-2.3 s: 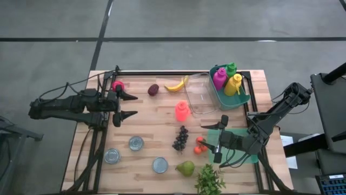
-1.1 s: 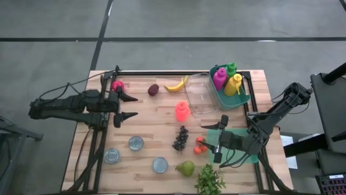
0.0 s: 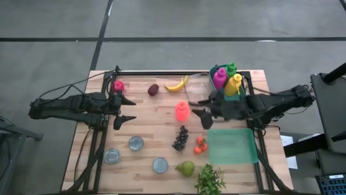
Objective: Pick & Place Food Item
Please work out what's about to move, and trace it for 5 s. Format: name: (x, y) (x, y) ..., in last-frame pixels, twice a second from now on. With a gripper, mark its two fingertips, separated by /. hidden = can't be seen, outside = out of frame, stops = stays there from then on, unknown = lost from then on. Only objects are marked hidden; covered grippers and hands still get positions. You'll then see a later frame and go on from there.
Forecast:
robot's right gripper: (192, 111)/(198, 104) (190, 108)/(196, 101) (182, 105)/(188, 98) (180, 109)/(186, 102) (179, 107)/(185, 100) (179, 107)/(185, 99) (178, 109)/(184, 102) stops

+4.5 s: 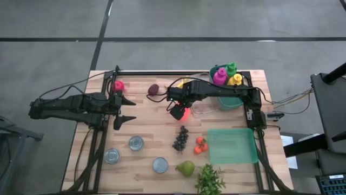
red squeeze bottle: (183, 111) (183, 111) (183, 110) (188, 100) (203, 87) (213, 86) (220, 88) (228, 89) (226, 91) (225, 92) (224, 94)
robot's right gripper: (179, 109)/(184, 103) (180, 109)/(184, 103) (180, 109)/(184, 103) (186, 101)/(191, 95) (209, 85)/(216, 81) (221, 78)/(228, 76) (229, 82)/(236, 80) (226, 85)/(234, 83) (224, 86)/(231, 84) (223, 87)/(229, 85) (220, 90)/(227, 88)

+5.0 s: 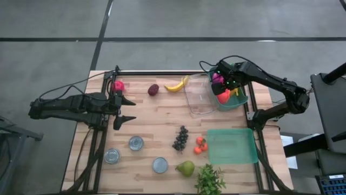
robot's right gripper: (220, 90)/(227, 88) (220, 92)/(228, 89) (220, 92)/(228, 89) (222, 89)/(230, 87) (221, 85)/(228, 83) (198, 93)/(201, 86) (191, 110)/(194, 101) (186, 120)/(187, 109) (183, 126)/(181, 115) (181, 134)/(177, 124) (184, 137)/(179, 128)

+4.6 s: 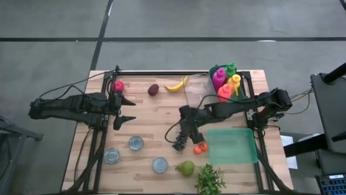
robot's right gripper: (181, 135)/(177, 125) (184, 137)/(179, 128) (183, 141)/(179, 132) (185, 145)/(179, 137) (183, 145)/(178, 137) (181, 142)/(178, 138) (178, 140)/(176, 137) (178, 139)/(177, 135) (182, 139)/(181, 135) (185, 141)/(183, 138) (186, 142)/(187, 139)

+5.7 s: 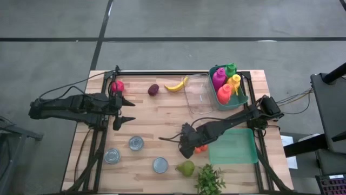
bunch of dark grapes: hidden hidden hidden hidden hidden hidden hidden (184, 137) (194, 137) (210, 138) hidden
robot's right gripper: (187, 148)/(191, 144) (185, 147)/(189, 143) (185, 147)/(189, 143) (186, 147)/(190, 143) (187, 146)/(189, 144) (188, 145)/(188, 145) (184, 142)/(184, 142) (184, 140)/(184, 140) (195, 143)/(195, 143) (217, 145)/(218, 145) (235, 145)/(235, 144)

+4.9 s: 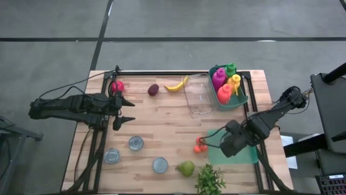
robot's right gripper: (234, 145)/(234, 145) (235, 146)/(235, 146) (225, 142)/(225, 142) (225, 147)/(225, 147) (223, 148)/(226, 147) (222, 144)/(225, 142) (209, 130)/(210, 126) (200, 120)/(200, 116) (192, 131)/(191, 126) (197, 141)/(197, 137) (202, 146)/(201, 141)

